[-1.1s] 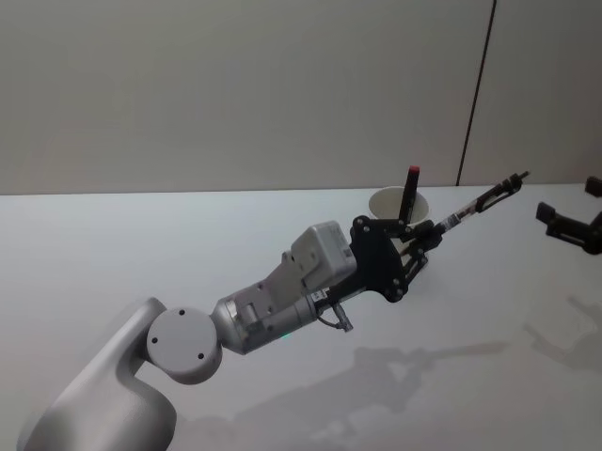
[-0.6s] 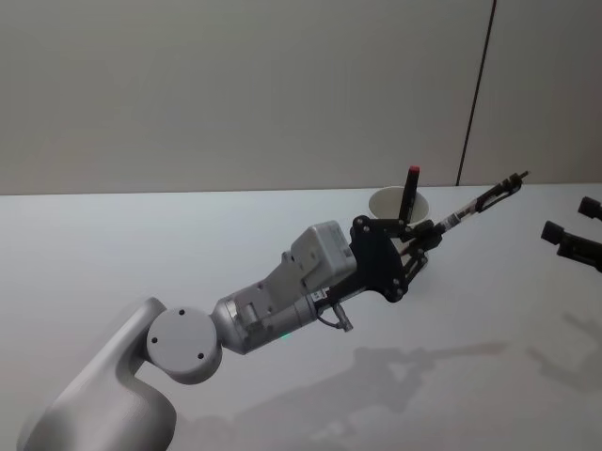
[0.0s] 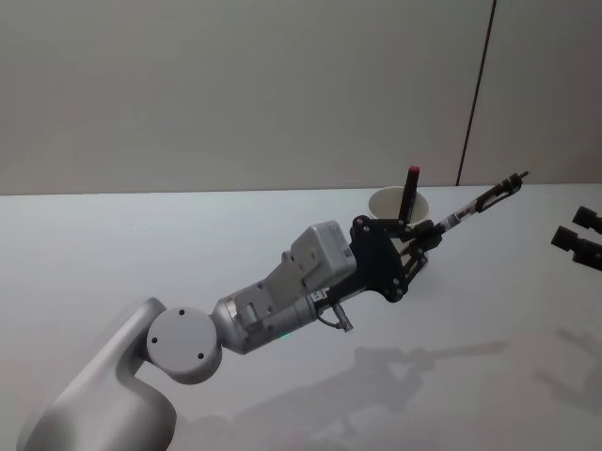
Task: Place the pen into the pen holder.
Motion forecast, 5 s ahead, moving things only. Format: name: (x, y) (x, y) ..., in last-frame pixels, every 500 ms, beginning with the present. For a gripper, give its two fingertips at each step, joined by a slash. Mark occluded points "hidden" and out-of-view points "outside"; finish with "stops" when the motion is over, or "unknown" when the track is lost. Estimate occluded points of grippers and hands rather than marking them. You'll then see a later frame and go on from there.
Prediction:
right gripper: (554, 236)/(576, 215) (540, 239)/(554, 221) (515, 237)/(528, 219) (505, 221)/(517, 204) (497, 211)/(511, 195) (490, 205)/(505, 191) (487, 204)/(503, 189) (487, 201)/(503, 188) (497, 194)/(505, 187) (504, 188)/(509, 183) (506, 185)/(511, 180)

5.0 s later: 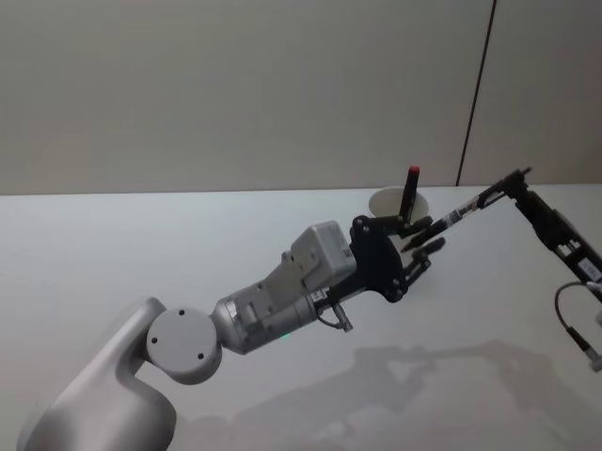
black pen with clear barrel: (467, 210) (473, 201) (480, 192) (488, 174) (483, 152) (464, 140) (441, 149) (428, 159) (421, 178) (419, 212) (419, 219)
left gripper: (430, 219)/(443, 241) (425, 210)/(449, 250) (420, 202)/(456, 259) stops
right gripper: (506, 185)/(511, 180) (511, 176)/(515, 171) (515, 166)/(520, 161) (518, 149)/(524, 143) (505, 126)/(511, 120) (480, 114)/(486, 107) (455, 120)/(461, 114) (438, 129)/(445, 122) (425, 137)/(439, 127) (412, 144)/(440, 126) (408, 147)/(442, 127)

